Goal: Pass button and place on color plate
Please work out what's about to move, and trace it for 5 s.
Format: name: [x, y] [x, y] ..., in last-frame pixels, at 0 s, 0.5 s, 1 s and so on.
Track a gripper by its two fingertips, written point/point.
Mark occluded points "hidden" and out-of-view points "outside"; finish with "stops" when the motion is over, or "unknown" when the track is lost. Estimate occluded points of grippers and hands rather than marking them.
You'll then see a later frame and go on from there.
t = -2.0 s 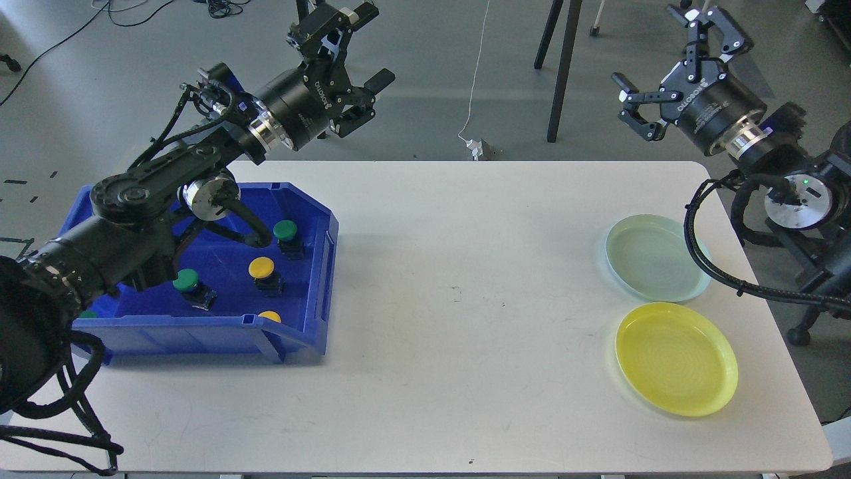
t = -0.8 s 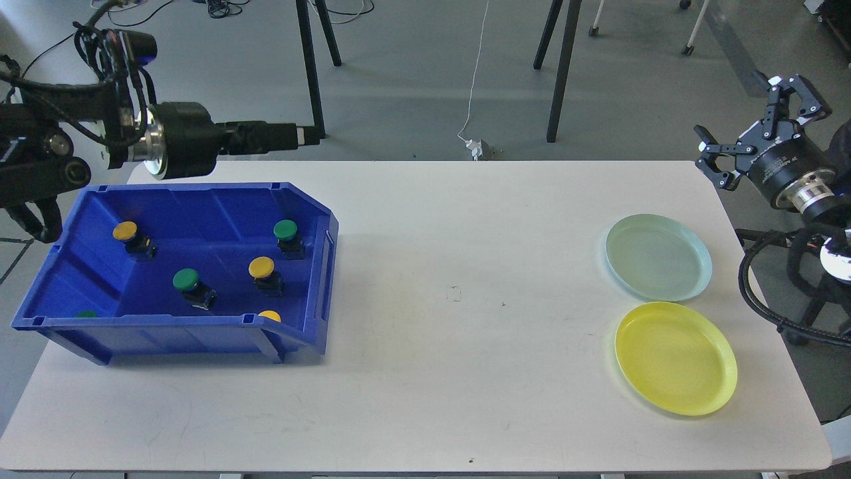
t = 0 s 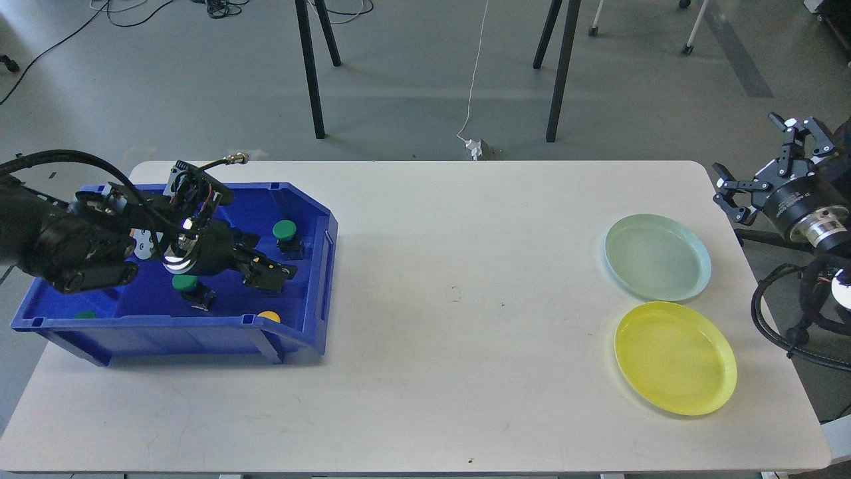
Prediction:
yellow push button: hidden [265, 275] [312, 218] [360, 160] [446, 124] [465, 124] [463, 118] [463, 121] [461, 122] [461, 122] [484, 130]
robot's left gripper: [284, 268]/[248, 240] [271, 278]/[244, 259] [257, 260]/[256, 259] [270, 180]/[268, 181] [432, 124]/[431, 125] stops
robot's right gripper: [771, 114]/[719, 160] [770, 124]/[718, 169] [769, 135]/[718, 179] [759, 133]/[710, 178] [595, 103]/[567, 163] [496, 112]/[476, 174] [487, 98]/[463, 161] [492, 106]/[468, 169] [505, 102]/[478, 163] [495, 82]/[468, 144] [468, 104]/[465, 111]

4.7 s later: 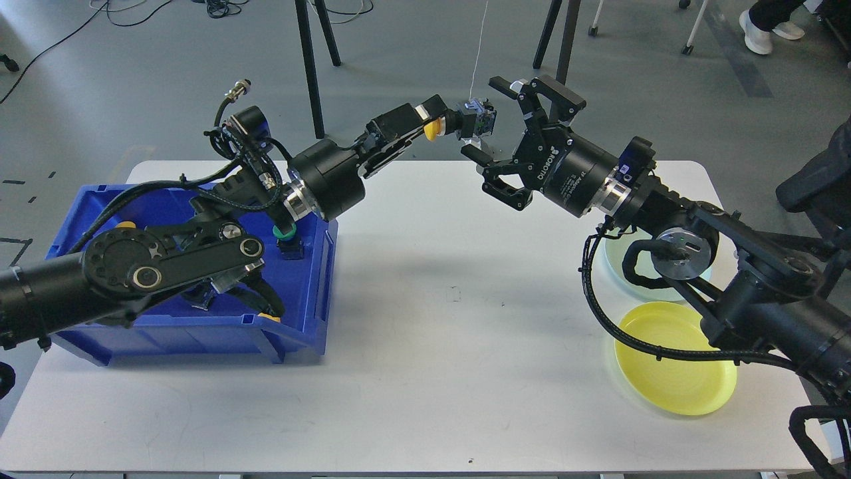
yellow push button: [461, 122] [503, 135] [544, 149] [665, 223] [703, 315] [685, 320] [679, 320] [677, 323] stops
green push button: [194, 289] [194, 289] [194, 289] [194, 289] [194, 289] [194, 289] [195, 289] [196, 289] [198, 287] [318, 187] [406, 122]
robot's left gripper: [434, 118]/[433, 119] [436, 118]/[433, 121] [436, 99]/[419, 126] [220, 128]/[190, 138] [180, 274]/[140, 265] [193, 275]/[154, 266] [195, 276]/[156, 266] [198, 280]/[162, 271] [186, 282]/[184, 281] [258, 186]/[257, 186] [410, 113]/[410, 117]
robot's right gripper: [482, 87]/[462, 135] [467, 109]/[466, 109] [486, 114]/[485, 115] [702, 226]/[702, 226] [709, 322]/[708, 323] [719, 291]/[699, 334] [738, 282]/[708, 326] [750, 285]/[716, 328] [756, 289]/[721, 332] [787, 203]/[740, 247] [560, 101]/[536, 156]

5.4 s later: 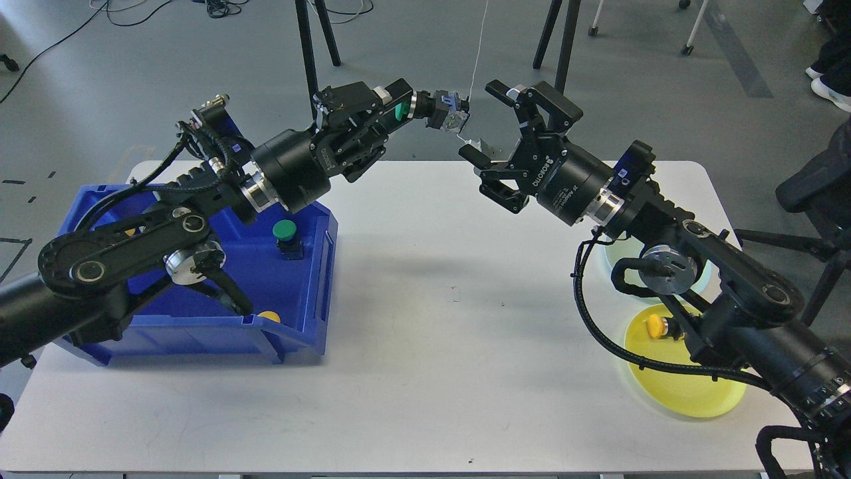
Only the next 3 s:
green push button: [433, 109] [432, 114] [432, 114] [435, 111] [513, 154] [618, 214] [664, 250]
robot's left gripper: [408, 107]/[408, 111] [408, 112]/[408, 115] [408, 111]/[408, 115] [402, 95]/[404, 139] stops
robot's right gripper: [482, 84]/[457, 144] [430, 84]/[411, 142] [446, 82]/[432, 114] [439, 98]/[439, 98] [548, 129]/[548, 129] [661, 223]/[659, 227] [685, 232]/[657, 275]

